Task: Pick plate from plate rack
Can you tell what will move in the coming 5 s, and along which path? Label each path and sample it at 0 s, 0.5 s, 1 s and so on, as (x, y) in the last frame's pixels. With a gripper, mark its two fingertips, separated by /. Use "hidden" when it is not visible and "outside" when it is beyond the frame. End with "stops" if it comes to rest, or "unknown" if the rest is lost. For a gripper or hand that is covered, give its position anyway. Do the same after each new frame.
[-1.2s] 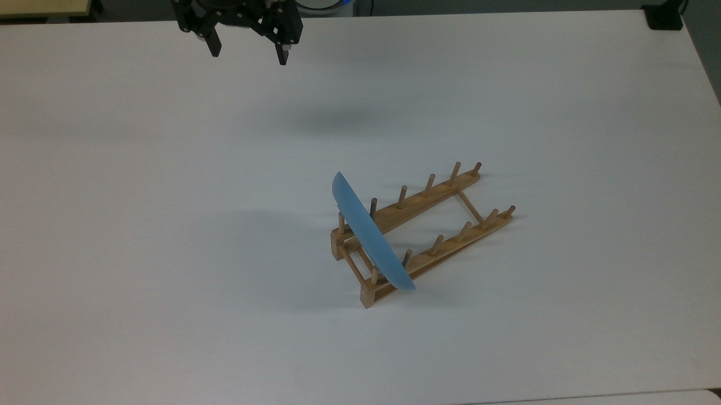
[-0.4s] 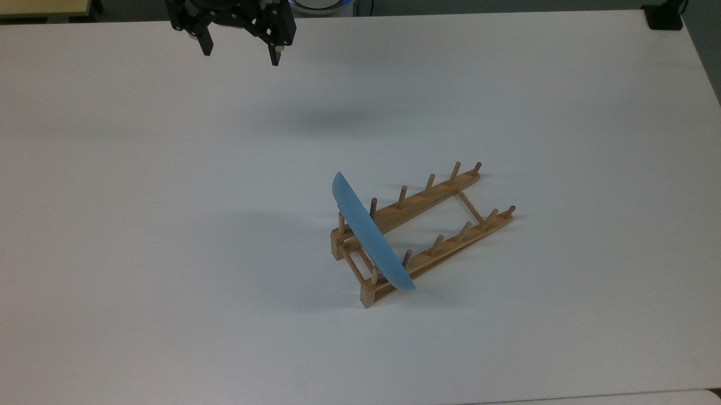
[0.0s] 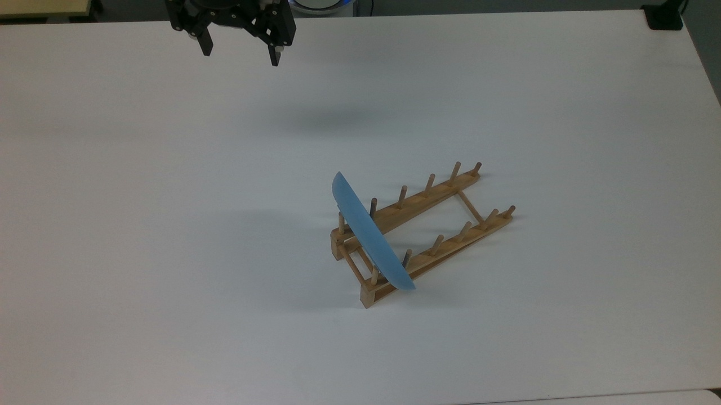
blue plate: (372, 233) (372, 233) (372, 233) (372, 233) (372, 233) (372, 233) (372, 232) (377, 235) (380, 236) (367, 222) (351, 199)
gripper: (211, 52)/(273, 62) (212, 52)/(274, 61) (211, 53)/(279, 64) (261, 95)/(335, 107) (307, 141)/(364, 151) (315, 183)/(359, 195) (340, 196)/(368, 204) (347, 199)/(360, 203) (346, 199)/(354, 201) (338, 185)/(346, 188) (299, 157)/(305, 159)

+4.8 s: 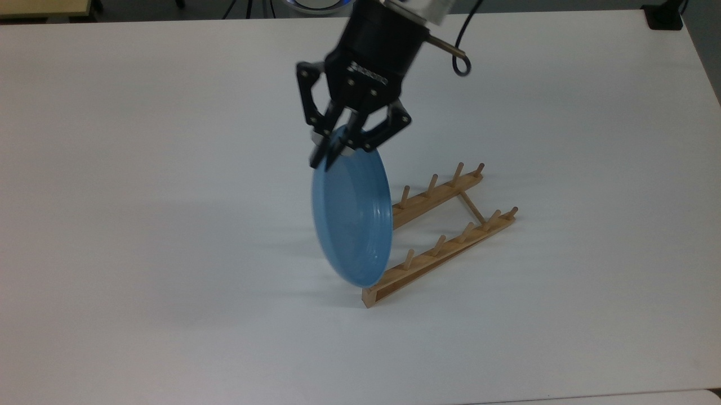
blue plate: (351, 206) (350, 192) (303, 186) (254, 158) (237, 147) (233, 162) (233, 181) (235, 192) stops
gripper: (315, 168)/(324, 172) (290, 152)/(296, 154) (227, 153)/(232, 154) (176, 140)/(180, 141) (171, 143)/(175, 143) (177, 155)/(181, 155) (178, 185)/(182, 185) (178, 190)/(189, 189) (165, 189)/(203, 187) (179, 164)/(231, 163) (220, 76)/(280, 83)

